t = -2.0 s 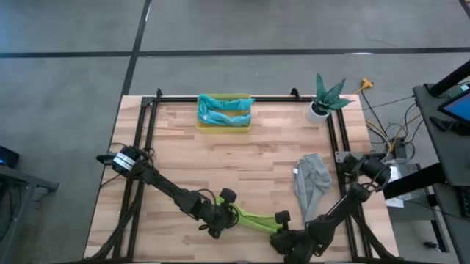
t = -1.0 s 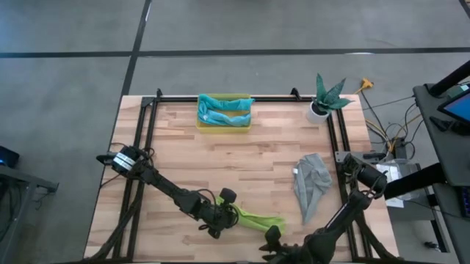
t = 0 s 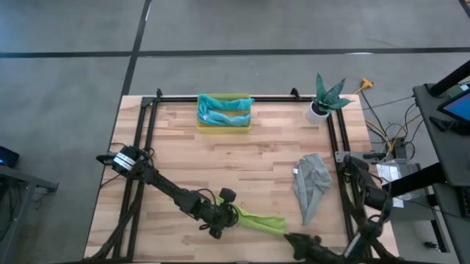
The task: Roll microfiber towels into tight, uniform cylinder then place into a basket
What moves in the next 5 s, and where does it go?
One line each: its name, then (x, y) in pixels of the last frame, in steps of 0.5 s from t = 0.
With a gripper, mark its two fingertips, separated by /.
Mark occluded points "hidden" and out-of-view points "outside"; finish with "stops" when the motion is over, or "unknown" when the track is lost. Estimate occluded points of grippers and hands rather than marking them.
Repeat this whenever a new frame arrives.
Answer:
robot's left gripper: (235, 215)/(235, 216) (235, 215)/(235, 215) (235, 215)/(235, 216) (235, 215)/(235, 216) (235, 215)/(235, 215) (233, 214)/(233, 214) (233, 215)/(233, 216) (232, 229)/(232, 229) (241, 227)/(240, 228) (243, 221)/(240, 225) (242, 210)/(240, 214)
robot's right gripper: (288, 232)/(283, 234) (288, 228)/(281, 230) (283, 230)/(276, 232) (279, 231)/(276, 233) (278, 232)/(278, 232) (275, 237)/(275, 237) (271, 231)/(271, 231) (276, 219)/(276, 219) stops

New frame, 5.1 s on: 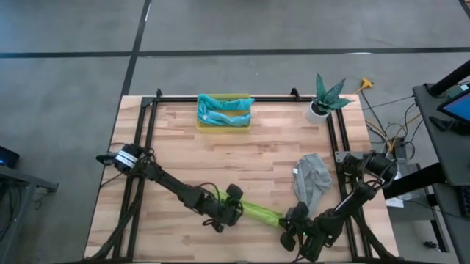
robot's right gripper: (277, 221)/(277, 221) (277, 221)/(277, 221) (277, 222)/(278, 222) (285, 228)/(286, 222) (282, 241)/(279, 233) (275, 230)/(274, 223) (272, 220)/(272, 220) (271, 210)/(271, 210) (282, 220)/(282, 218) (289, 220)/(286, 218) (286, 215)/(283, 215)

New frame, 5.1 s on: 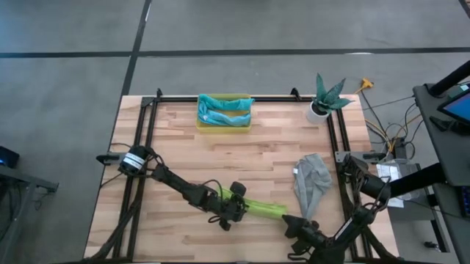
robot's left gripper: (246, 208)/(244, 212) (246, 208)/(244, 212) (246, 208)/(244, 212) (246, 208)/(244, 212) (246, 208)/(244, 212) (242, 204)/(240, 208) (241, 199)/(239, 203) (241, 212)/(239, 215) (247, 203)/(246, 206) (249, 197)/(247, 201) (251, 192)/(250, 196)
robot's right gripper: (286, 215)/(283, 215) (282, 219)/(278, 220) (280, 220)/(278, 221) (278, 225)/(278, 225) (280, 221)/(280, 221) (285, 215)/(285, 215) stops

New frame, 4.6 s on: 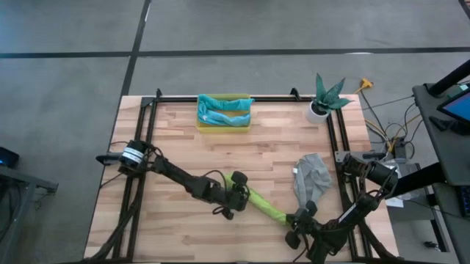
green microfiber towel: (256, 199) (256, 199) (258, 197) (260, 196) (264, 195) (266, 198) (268, 201) (270, 207) (274, 214) stops
robot's left gripper: (249, 194)/(248, 198) (251, 192)/(250, 196) (252, 193)/(251, 194) (254, 189)/(254, 189) (259, 180)/(259, 180) (262, 184)/(262, 184) (260, 189)/(260, 189) (259, 195)/(259, 195) (258, 201)/(258, 201) (259, 202)/(259, 202) (256, 200)/(256, 200)
robot's right gripper: (285, 216)/(285, 215) (284, 218)/(284, 218) (283, 219)/(283, 219) (282, 221)/(282, 221) (282, 223)/(282, 223) (282, 223)/(282, 223) (287, 226)/(288, 223) (292, 231)/(293, 221) (273, 209)/(276, 197) (269, 214)/(270, 202) (269, 216)/(271, 204)

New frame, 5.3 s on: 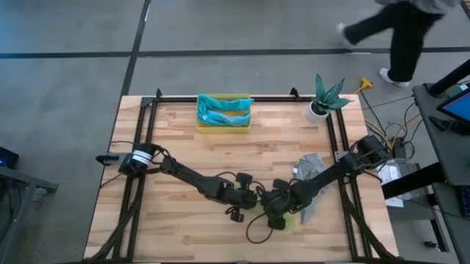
green microfiber towel: (270, 210) (256, 200) (239, 170) (224, 134) (218, 114) (225, 107) (231, 115) stops
robot's left gripper: (252, 199)/(252, 199) (233, 182)/(233, 182) (194, 140)/(194, 140) (198, 147)/(198, 147) (196, 144)/(196, 144) (193, 138)/(193, 138) (193, 137)/(193, 137) (193, 137)/(193, 137) (196, 139)/(196, 139) stops
robot's right gripper: (271, 213)/(272, 205) (271, 203)/(271, 203) (249, 170)/(249, 170) (222, 128)/(222, 128) (207, 113)/(207, 113) (235, 105)/(235, 104) (242, 118)/(242, 118) (239, 116)/(240, 109) (226, 106)/(227, 96) (242, 123)/(243, 115) (260, 129)/(262, 122)

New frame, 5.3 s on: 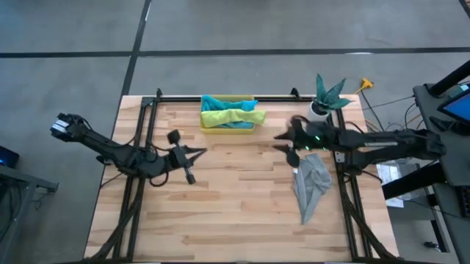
robot's left gripper: (207, 149)/(207, 149) (236, 171)/(236, 171) (256, 179)/(256, 179) stops
robot's right gripper: (271, 145)/(273, 138) (279, 168)/(279, 160) (268, 170)/(269, 161) (279, 163)/(282, 156) (287, 165)/(290, 159) (293, 172)/(296, 166) (295, 169)/(300, 160) (299, 169)/(301, 159) (299, 163)/(302, 156) (298, 166)/(299, 158) (297, 163)/(297, 160)

